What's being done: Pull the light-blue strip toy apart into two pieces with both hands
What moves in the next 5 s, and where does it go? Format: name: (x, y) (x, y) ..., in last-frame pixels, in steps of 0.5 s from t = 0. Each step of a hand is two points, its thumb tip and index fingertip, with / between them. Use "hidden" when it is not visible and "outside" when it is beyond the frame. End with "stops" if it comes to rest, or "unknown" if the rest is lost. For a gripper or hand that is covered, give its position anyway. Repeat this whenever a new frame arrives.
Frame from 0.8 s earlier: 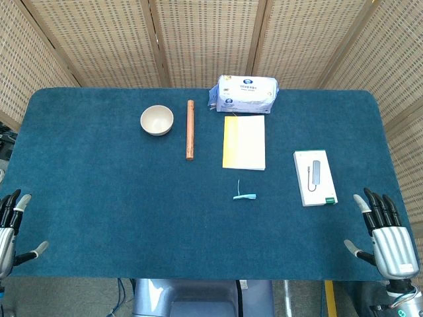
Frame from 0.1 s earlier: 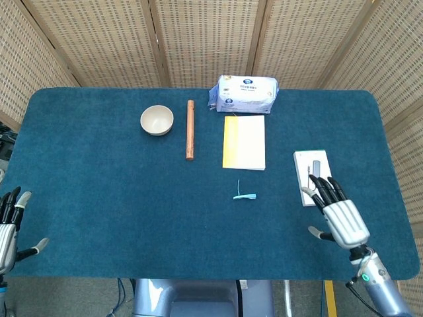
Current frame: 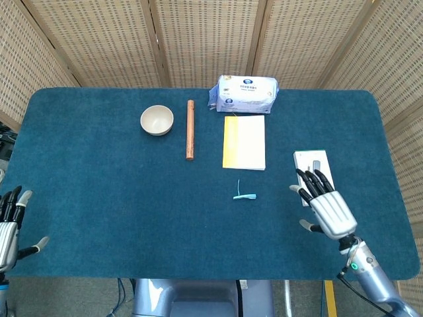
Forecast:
thick light-blue strip piece: (245, 197) (245, 197) (245, 197) (245, 197) (245, 197) (245, 197) (243, 198) (231, 199) (211, 199) (203, 195) (200, 196)
thin light-blue strip piece: (239, 188) (239, 188) (239, 188) (239, 188) (239, 188) (239, 189) (236, 190) (222, 193) (201, 194) (193, 190) (190, 190)
left robot hand: (48, 238)/(31, 192) (51, 235)/(35, 189) (51, 233)/(36, 187) (50, 232)/(34, 187) (49, 232)/(32, 186) (50, 232)/(33, 186) (51, 231)/(34, 185) (66, 209)/(56, 164) (115, 184)/(124, 143) (162, 188)/(174, 160) (183, 186)/(190, 174)
right robot hand: (300, 221)/(290, 187) (267, 206)/(259, 184) (252, 202)/(246, 186) (252, 202)/(248, 190) (254, 201)/(250, 191) (253, 199)/(251, 193) (251, 196)/(249, 192) (238, 196)/(237, 192) (219, 195)/(216, 191) (211, 192)/(208, 188) (208, 193)/(206, 189)

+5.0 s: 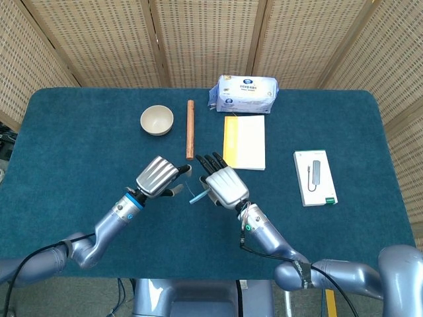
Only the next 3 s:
thick light-blue strip piece: (200, 196) (203, 196) (204, 194) (212, 191) (221, 189) (226, 189) (225, 191)
thin light-blue strip piece: (190, 190) (192, 191) (192, 188) (178, 185) (154, 180) (133, 180) (136, 187)
left robot hand: (183, 186)/(190, 174) (186, 186)/(190, 179) (189, 186)/(189, 183) (173, 183)/(172, 180) (148, 179)/(147, 175) (120, 178)/(122, 161) (112, 183)/(120, 146)
right robot hand: (208, 193)/(206, 189) (211, 192)/(208, 188) (212, 191)/(210, 187) (221, 188)/(219, 184) (229, 186)/(227, 182) (240, 189)/(234, 170) (247, 195)/(235, 155)

